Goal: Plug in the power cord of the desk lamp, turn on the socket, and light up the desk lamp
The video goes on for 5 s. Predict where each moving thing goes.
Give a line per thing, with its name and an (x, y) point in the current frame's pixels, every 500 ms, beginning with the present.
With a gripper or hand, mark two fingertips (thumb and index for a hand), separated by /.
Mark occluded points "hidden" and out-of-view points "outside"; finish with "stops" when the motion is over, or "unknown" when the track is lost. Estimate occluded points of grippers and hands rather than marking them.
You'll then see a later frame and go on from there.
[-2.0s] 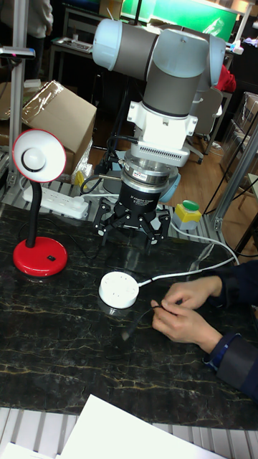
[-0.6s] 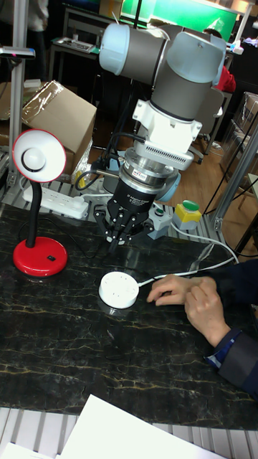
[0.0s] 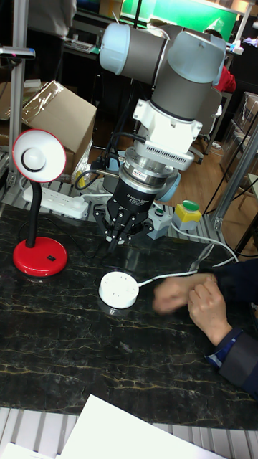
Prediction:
black power plug: (129, 342) (130, 334) (129, 325) (117, 314) (118, 313) (131, 321) (132, 317) (107, 313) (134, 314) (140, 317) (142, 322)
black robot gripper: (109, 252)/(112, 253) (109, 252)/(112, 253) (111, 252)/(114, 253) (121, 255)/(125, 256) (125, 256)/(129, 257) (123, 256)/(127, 257) (124, 263)/(128, 264) (124, 270)/(128, 271) (126, 270)/(129, 271) (128, 268)/(131, 269) (130, 264)/(134, 264)
hand on the right: (160, 313)/(154, 309) (171, 315)/(164, 311) (178, 316)/(170, 312) (169, 309)/(162, 305) (173, 311)/(167, 309) (191, 321)/(187, 324) (189, 318)/(185, 321) (161, 292)/(156, 292) (182, 290)/(171, 290) (180, 288)/(170, 289) (170, 286)/(162, 287)
hand on the left: (208, 279)/(196, 287) (207, 280)/(195, 288) (205, 282)/(194, 288) (205, 282)/(194, 289) (205, 283)/(194, 289) (206, 283)/(196, 288) (205, 281)/(194, 289) (203, 280)/(193, 289) (187, 290)/(172, 294) (182, 293)/(166, 295) (179, 294)/(163, 296)

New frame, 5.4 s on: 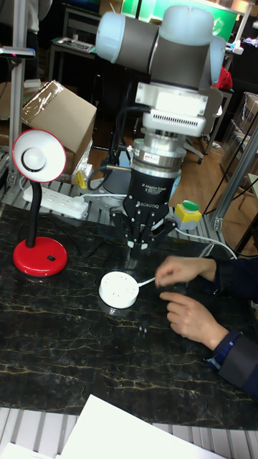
black power plug: (144, 325) (140, 326) (138, 327) (154, 310) (171, 294) (177, 289) (176, 292) (176, 296) (169, 294) (161, 291) (154, 289)
black robot gripper: (132, 260)/(136, 261) (138, 245)/(143, 246) (143, 233)/(148, 234) (147, 230)/(151, 231) (150, 226)/(155, 228) (152, 227)/(157, 228) (153, 232)/(158, 234) (155, 238)/(159, 239) (153, 241)/(158, 242) (151, 249)/(159, 251) (147, 266)/(165, 268)
hand on the right: (161, 284)/(156, 286) (162, 286)/(158, 288) (162, 287)/(159, 290) (168, 262)/(164, 267) (173, 236)/(169, 244) (176, 232)/(172, 239) (178, 246)/(172, 251) (180, 261)/(173, 262) (174, 266)/(167, 267) (167, 265)/(160, 266) (160, 253)/(153, 253)
hand on the left: (177, 295)/(160, 296) (180, 295)/(168, 298) (181, 294)/(175, 301) (181, 295)/(174, 301) (180, 295)/(173, 301) (180, 295)/(171, 299) (181, 292)/(168, 295) (181, 289)/(166, 290) (180, 289)/(155, 296) (178, 291)/(150, 300) (175, 294)/(155, 301)

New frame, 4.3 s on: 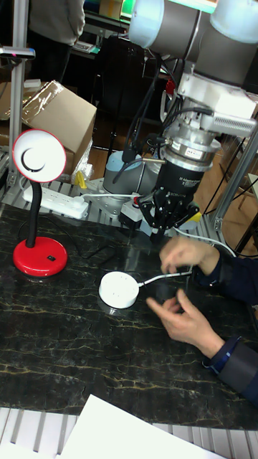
black power plug: (163, 292) (157, 290) (150, 288) (146, 288) (147, 290) (149, 293) (150, 295) (149, 294) (143, 290) (137, 286) (128, 283)
round white power socket: (119, 290) (119, 290) (119, 290) (119, 290) (119, 290) (119, 290) (119, 290) (119, 290) (119, 290) (119, 290) (111, 319)
black robot gripper: (152, 243)/(157, 244) (148, 259)/(163, 261) (144, 275)/(169, 278) (142, 287)/(170, 289) (143, 290)/(164, 292) (144, 293)/(159, 295) (146, 296)/(156, 297) (145, 295)/(154, 296) (139, 290)/(148, 292) (133, 286)/(142, 288) (124, 284)/(133, 286)
hand on the right: (170, 269)/(163, 271) (163, 257)/(156, 258) (155, 245)/(148, 246) (151, 238)/(144, 239) (152, 239)/(145, 240) (152, 241)/(146, 242) (153, 242)/(147, 243) (155, 245)/(150, 245) (159, 253)/(154, 250) (163, 260)/(157, 254) (147, 297)/(134, 288)
hand on the left: (180, 290)/(148, 300) (177, 293)/(153, 300) (173, 296)/(158, 301) (171, 298)/(161, 301) (171, 298)/(161, 301) (171, 298)/(161, 301) (171, 298)/(160, 301) (171, 298)/(161, 301) (171, 298)/(161, 301) (171, 298)/(161, 301) (175, 296)/(165, 300)

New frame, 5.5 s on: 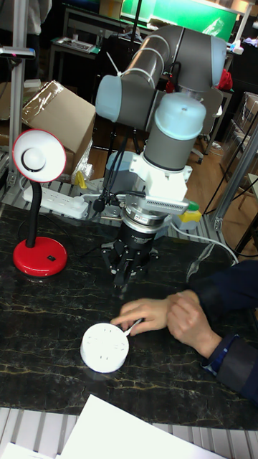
black power plug: (119, 280) (119, 287) (120, 295) (116, 311) (108, 331) (101, 350) (105, 340) (110, 330) (112, 330) (109, 330) (107, 331)
round white power socket: (104, 348) (103, 349) (101, 350) (100, 351) (101, 351) (102, 352) (104, 355) (105, 359) (101, 360) (102, 359) (102, 358)
black robot gripper: (115, 282)/(124, 284) (115, 288)/(124, 290) (116, 295)/(125, 298) (111, 311)/(121, 313) (104, 332)/(114, 334) (96, 353)/(106, 355) (100, 342)/(110, 344) (105, 331)/(115, 333) (107, 330)/(117, 332) (104, 331)/(114, 333) (102, 332)/(112, 334)
hand on the right: (131, 333)/(112, 322) (141, 325)/(125, 318) (154, 316)/(143, 314) (159, 311)/(150, 311) (158, 310)/(150, 310) (157, 309)/(150, 309) (156, 308)/(149, 306) (154, 306)/(147, 301) (150, 302)/(145, 294) stops
hand on the left: (179, 294)/(168, 298) (179, 295)/(168, 298) (179, 296)/(168, 298) (172, 303)/(159, 308) (161, 313)/(144, 324) (150, 324)/(129, 340) (149, 325)/(126, 340) (148, 328)/(126, 341) (144, 336)/(138, 348) (145, 334)/(138, 346) (145, 332)/(138, 345)

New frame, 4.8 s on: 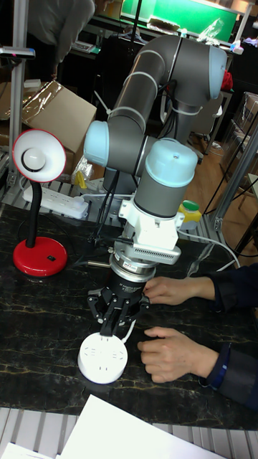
black power plug: (106, 331) (107, 331) (107, 332) (107, 332) (107, 332) (106, 332) (106, 332) (105, 333) (105, 335) (104, 337) (103, 338)
black robot gripper: (102, 332)/(112, 334) (102, 332)/(112, 334) (102, 333)/(112, 335) (102, 333)/(112, 335) (102, 333)/(112, 335) (101, 333)/(111, 335) (101, 334)/(111, 335) (100, 334)/(110, 336) (100, 336)/(110, 338) (99, 338)/(111, 340) (97, 341)/(121, 340)
hand on the right: (148, 302)/(143, 294) (148, 302)/(143, 294) (148, 302)/(143, 294) (148, 302)/(143, 295) (149, 302)/(143, 296) (150, 303)/(144, 296) (151, 302)/(144, 298) (152, 301)/(145, 300) (153, 302)/(145, 301) (154, 302)/(146, 302) (154, 304)/(146, 301)
hand on the left: (145, 332)/(138, 345) (145, 332)/(138, 345) (145, 332)/(137, 346) (144, 333)/(136, 347) (143, 336)/(132, 352) (142, 339)/(127, 357) (142, 339)/(130, 356) (143, 339)/(134, 355) (143, 339)/(135, 355) (143, 339)/(136, 355) (143, 338)/(137, 353)

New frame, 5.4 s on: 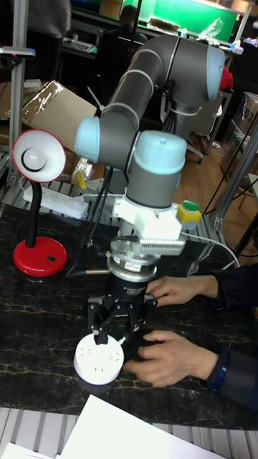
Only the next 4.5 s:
black robot gripper: (96, 342)/(128, 340) (107, 347)/(119, 347) (108, 350)/(115, 350) (107, 351)/(112, 351) (106, 353)/(110, 353) (106, 355)/(110, 355) (106, 357)/(110, 357) (103, 352)/(107, 352) (103, 352)/(106, 352) (103, 356)/(107, 355)
hand on the right: (155, 305)/(146, 301) (154, 306)/(148, 302) (155, 308)/(149, 304) (156, 309)/(149, 307) (157, 310)/(149, 309) stops
hand on the left: (144, 337)/(138, 352) (154, 320)/(150, 330) (156, 317)/(152, 325) stops

